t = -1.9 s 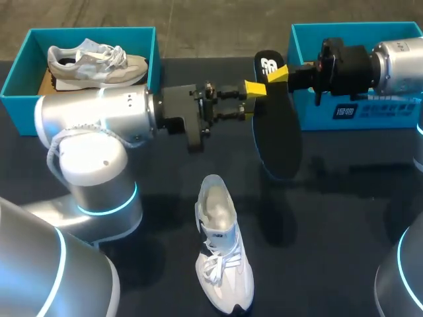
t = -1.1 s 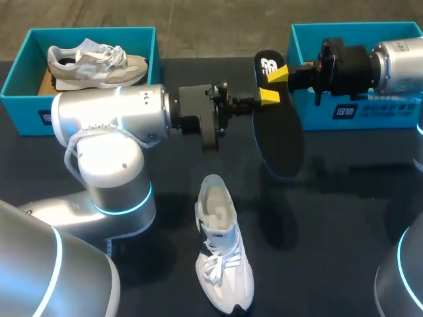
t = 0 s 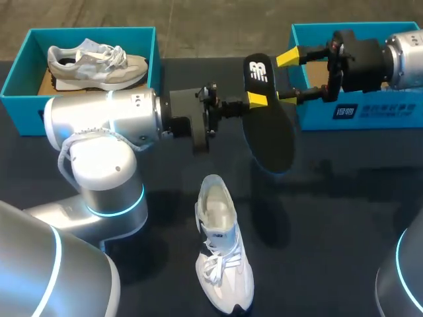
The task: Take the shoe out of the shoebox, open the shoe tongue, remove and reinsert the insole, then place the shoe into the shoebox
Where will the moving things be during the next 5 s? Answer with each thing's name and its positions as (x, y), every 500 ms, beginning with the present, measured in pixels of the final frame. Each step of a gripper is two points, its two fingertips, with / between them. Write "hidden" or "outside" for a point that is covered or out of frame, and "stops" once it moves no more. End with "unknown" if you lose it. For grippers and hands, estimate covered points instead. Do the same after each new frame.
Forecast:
black and blue insole: (267, 116) (251, 124) (236, 132) (220, 141) (220, 132) (228, 122) (232, 115) (224, 105) (213, 92) (216, 105) (218, 106)
robot's left gripper: (266, 102)/(266, 104) (251, 108)/(251, 110) (235, 118)/(235, 119) (222, 125)/(222, 127) (221, 120)/(221, 122) (230, 116)/(230, 118) (230, 116)/(230, 119) (222, 114)/(223, 116) (215, 104)/(216, 105) (220, 110)/(220, 110) (221, 104)/(221, 103)
robot's right gripper: (277, 65)/(277, 94) (282, 75)/(283, 104) (289, 82)/(290, 110) stops

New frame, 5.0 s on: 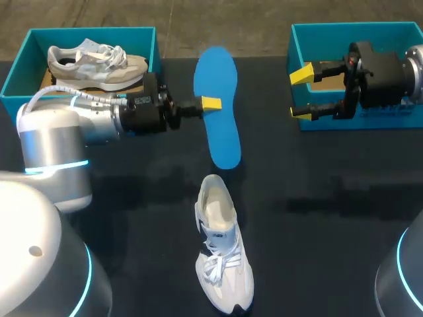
black and blue insole: (218, 106) (223, 110) (226, 111) stops
robot's left gripper: (221, 104)/(221, 103) (226, 103)/(226, 102) (229, 104)/(229, 102) stops
robot's right gripper: (291, 82)/(291, 111) (291, 82)/(291, 111) (290, 83)/(292, 111) (282, 45)/(298, 73) (253, 28)/(288, 47) (233, 33)/(279, 36) (219, 39)/(271, 34) (209, 41)/(261, 33) (220, 46)/(272, 46) (244, 54)/(289, 65) (251, 57)/(283, 77)

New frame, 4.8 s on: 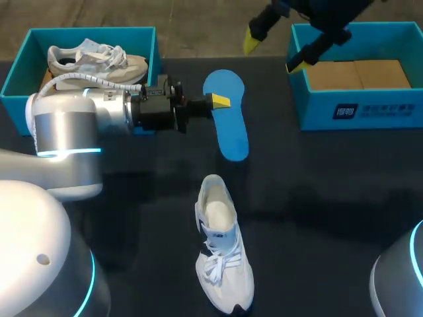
black and blue insole: (227, 114) (227, 114) (227, 114) (227, 115) (221, 103) (214, 85) (212, 73) (213, 69) (212, 75) (211, 87) (204, 103)
robot's left gripper: (229, 104)/(229, 102) (229, 104)/(229, 102) (229, 104)/(229, 102) (229, 104)/(229, 102) (226, 99)/(226, 98) (217, 91)/(217, 91) (213, 87)/(213, 88) (212, 86)/(212, 87) (211, 91)/(211, 93) (210, 93)/(210, 95) (205, 99)/(204, 102)
robot's right gripper: (247, 53)/(285, 70) (252, 63)/(274, 89) (261, 70)/(263, 101) (265, 82)/(260, 113) (269, 84)/(264, 115) stops

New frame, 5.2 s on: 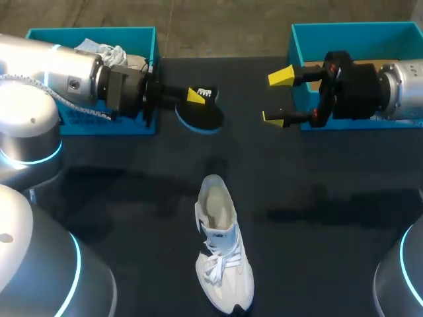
black and blue insole: (200, 110) (200, 116) (196, 116) (198, 116) (201, 115) (199, 113) (197, 112) (201, 111) (208, 110) (214, 109) (216, 110)
robot's left gripper: (204, 103)/(203, 105) (202, 102)/(202, 104) (197, 102)/(197, 104) (197, 103)/(197, 104) (205, 106)/(205, 107) (203, 106)/(203, 107) (197, 99)/(197, 100) (199, 98)/(199, 99) (210, 96)/(210, 98) (216, 95)/(216, 97) (217, 98)/(217, 100)
robot's right gripper: (269, 83)/(264, 115) (269, 83)/(264, 115) (269, 83)/(264, 115) (269, 83)/(264, 115) (269, 83)/(264, 115) (265, 88)/(261, 117) (246, 97)/(243, 121) (229, 105)/(229, 125) (224, 115)/(223, 133) (220, 120)/(220, 131) (216, 121)/(216, 129)

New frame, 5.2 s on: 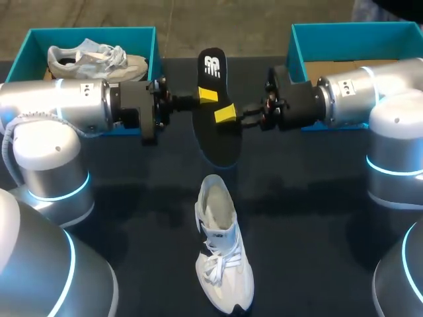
black and blue insole: (216, 111) (215, 110) (216, 112) (217, 114) (223, 118) (229, 121) (233, 122) (234, 126) (229, 131) (226, 132) (230, 131)
robot's left gripper: (217, 98)/(217, 99) (216, 97)/(216, 99) (217, 98)/(217, 100) (218, 100)/(217, 101) (220, 98)/(219, 111) (204, 99)/(197, 128) (195, 101)/(190, 134) (175, 114)/(166, 154) (170, 117)/(159, 158) (174, 116)/(160, 156) (177, 154)/(167, 191)
robot's right gripper: (215, 119)/(216, 126) (216, 121)/(217, 128) (218, 122)/(218, 127) (219, 126)/(219, 126) (222, 125)/(222, 126) (232, 135)/(232, 135) (233, 134)/(233, 134) (237, 143)/(237, 143) (229, 152)/(230, 152) stops

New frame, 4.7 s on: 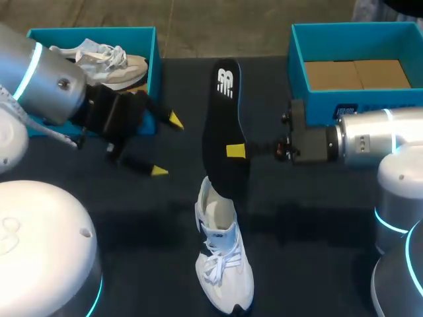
black and blue insole: (226, 132) (232, 131) (226, 132) (221, 134) (215, 135) (213, 139) (211, 142) (210, 146) (210, 148) (210, 147) (210, 145)
robot's left gripper: (179, 130)/(166, 170) (176, 162)/(167, 199) (174, 168)/(166, 205) (164, 176)/(156, 211) (167, 178)/(159, 212) (168, 184)/(161, 215) (178, 187)/(168, 217) (176, 192)/(167, 221) (181, 196)/(174, 226) stops
robot's right gripper: (227, 152)/(227, 152) (233, 155)/(233, 155) (234, 157)/(234, 157) (228, 162)/(228, 161) (218, 160)/(218, 160) (217, 167)/(217, 166) (212, 170)/(212, 170) (212, 170)/(212, 170) (212, 172)/(212, 172) (213, 170)/(213, 169) (212, 168)/(212, 168)

